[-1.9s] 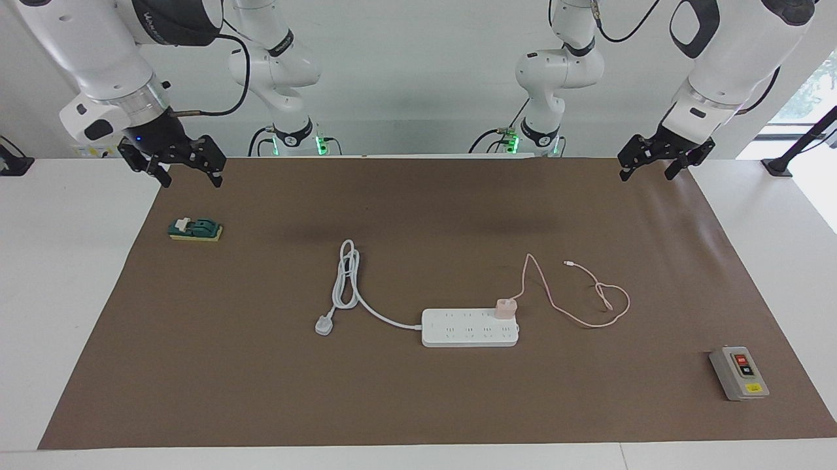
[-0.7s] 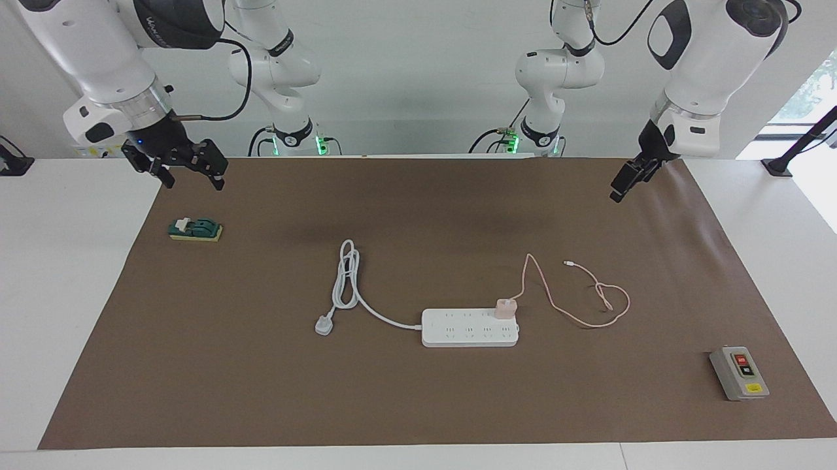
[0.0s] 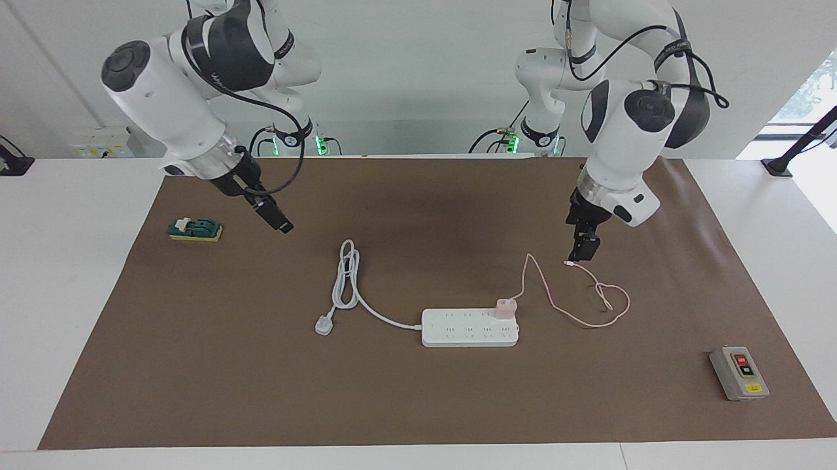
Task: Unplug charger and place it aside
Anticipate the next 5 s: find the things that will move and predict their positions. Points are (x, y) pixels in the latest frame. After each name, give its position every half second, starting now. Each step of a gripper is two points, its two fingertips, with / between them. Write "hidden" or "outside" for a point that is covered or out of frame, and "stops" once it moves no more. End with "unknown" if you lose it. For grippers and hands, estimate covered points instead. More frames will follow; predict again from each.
robot's left gripper: (575, 259)/(571, 226) (538, 306)/(532, 270) (533, 316)/(527, 280) (513, 310)/(509, 275) (508, 313)/(503, 278) (512, 319)/(506, 285) (509, 322)/(504, 290) (508, 318)/(506, 301) stops
robot's right gripper: (267, 202)/(286, 228) (338, 241)/(343, 275) (388, 274)/(387, 311) (409, 283)/(414, 318) (417, 282)/(430, 312) (419, 298)/(427, 332) (427, 307)/(431, 343) (430, 311)/(434, 346) (435, 309)/(440, 344) (440, 301)/(446, 336) (442, 304)/(447, 338)

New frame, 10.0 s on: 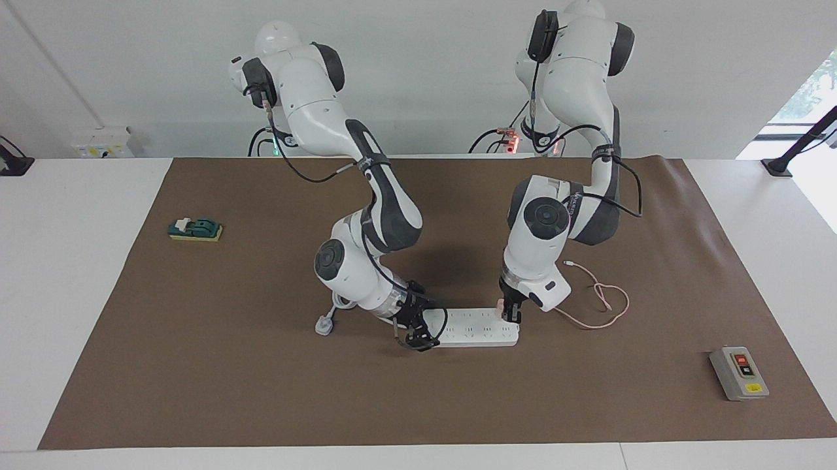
pink charger with cable: (507, 308) (520, 287) (531, 273) (552, 263) (581, 240) (589, 233) (584, 240) (593, 252) stops
robot's left gripper: (508, 316)/(508, 305) (529, 283)/(528, 272) (530, 281)/(533, 270) (549, 267)/(558, 260) (575, 241)/(585, 239) (582, 234)/(592, 234) (581, 241)/(598, 244) (598, 235)/(626, 239) (650, 198)/(683, 195) (668, 165)/(707, 160) (645, 168)/(687, 166)
robot's right gripper: (432, 311)/(436, 343) (432, 311)/(436, 343) (431, 310)/(435, 345) (426, 305)/(432, 340) (370, 275)/(385, 306) (259, 234)/(288, 254) (202, 212)/(242, 222) (169, 183)/(212, 191) (164, 181)/(206, 189) (163, 175)/(206, 182) (155, 178)/(201, 183)

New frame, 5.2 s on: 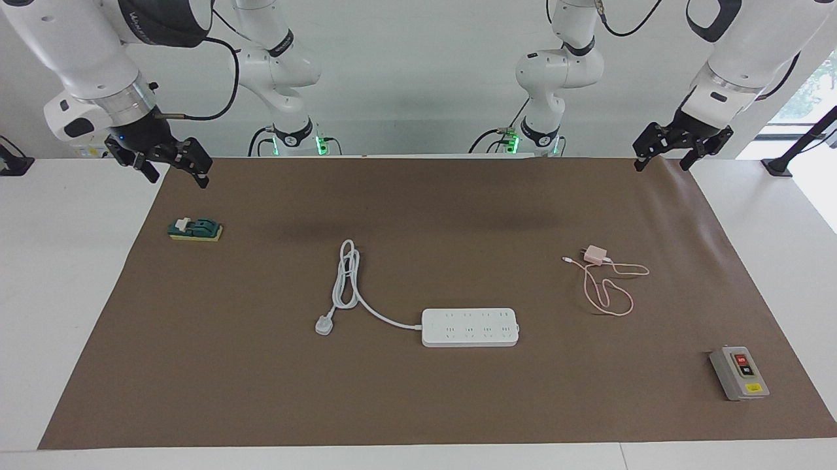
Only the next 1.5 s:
robot's left gripper: (641, 167)/(683, 166) (632, 164)/(674, 163) (624, 166)/(666, 166) (619, 167)/(661, 168)

